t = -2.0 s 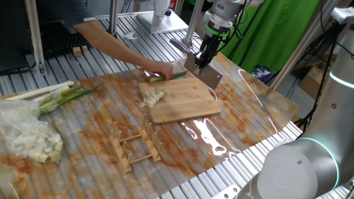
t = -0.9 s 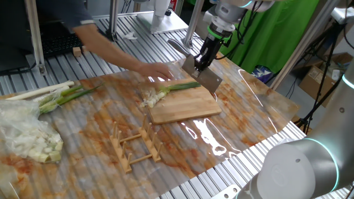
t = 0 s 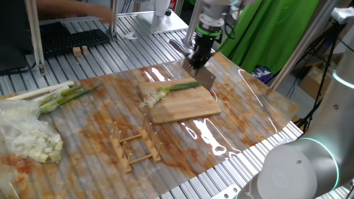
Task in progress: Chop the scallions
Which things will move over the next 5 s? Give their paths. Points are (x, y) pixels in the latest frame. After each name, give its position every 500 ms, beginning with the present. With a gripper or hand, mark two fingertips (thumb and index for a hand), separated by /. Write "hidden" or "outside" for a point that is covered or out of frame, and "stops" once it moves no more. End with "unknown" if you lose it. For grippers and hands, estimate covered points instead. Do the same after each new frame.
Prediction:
steel cleaver: (196, 69) (190, 70) (184, 72) (180, 74) (178, 76) (177, 79) (176, 82) (177, 79) (180, 77) (183, 76) (181, 79)
long dark green scallion leaf: (185, 86) (185, 86) (185, 86) (185, 86) (185, 86) (186, 89) (191, 104) stops
human hand: (108, 23)/(114, 20) (68, 20)/(73, 15) (61, 21)/(67, 16) stops
gripper: (193, 75)/(193, 74) (185, 74)/(186, 74) (180, 76)/(180, 76) (177, 77)/(177, 77) (175, 80)/(175, 80) (173, 84)/(173, 84) (172, 85)/(172, 85) (176, 80)/(176, 80) (180, 78)/(180, 78) (179, 79)/(180, 79) (176, 85)/(177, 84)

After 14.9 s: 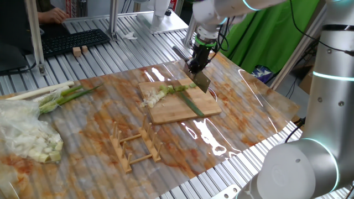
green scallion stalk: (178, 88) (178, 88) (178, 88) (176, 88) (175, 88) (173, 88) (171, 88) (170, 88) (168, 88) (167, 88) (165, 88)
gripper: (192, 77)/(192, 77) (195, 78)/(195, 78) (194, 80)/(194, 80) (192, 83)/(192, 83) (189, 82)/(189, 82) (182, 81)/(182, 81) (170, 79)/(171, 79) (161, 78)/(161, 78) (156, 78)/(156, 77) (156, 78)/(156, 78) (176, 79)/(176, 79)

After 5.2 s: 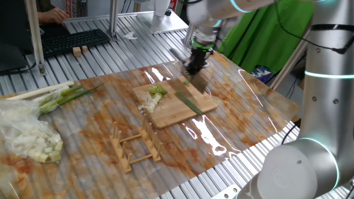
gripper: (188, 79)/(188, 79) (195, 80)/(195, 80) (195, 80)/(195, 80) (194, 79)/(194, 79) stops

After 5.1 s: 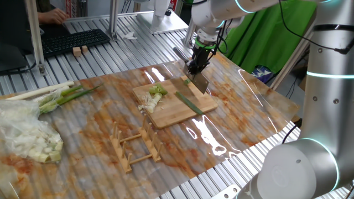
steel cleaver: (194, 75) (194, 75) (195, 74) (193, 74) (188, 74) (183, 74) (179, 75) (174, 75) (169, 75) (164, 75) (160, 76)
green scallion stalk: (165, 88) (165, 88) (165, 88) (164, 88) (163, 89) (163, 89) (162, 90) (161, 90) (160, 91) stops
pile of white scallion slices: (151, 103) (151, 103) (151, 103) (151, 103) (151, 104) (150, 105) (150, 106) (150, 107) (150, 108) stops
gripper: (191, 78)/(191, 78) (188, 81)/(188, 81) (191, 77)/(191, 77) (194, 77)/(194, 77) (192, 78)/(193, 78) (190, 80)/(190, 80) (186, 79)/(186, 79) (177, 78)/(177, 78) (165, 78)/(165, 78) (158, 78)/(158, 78) (155, 78)/(156, 78)

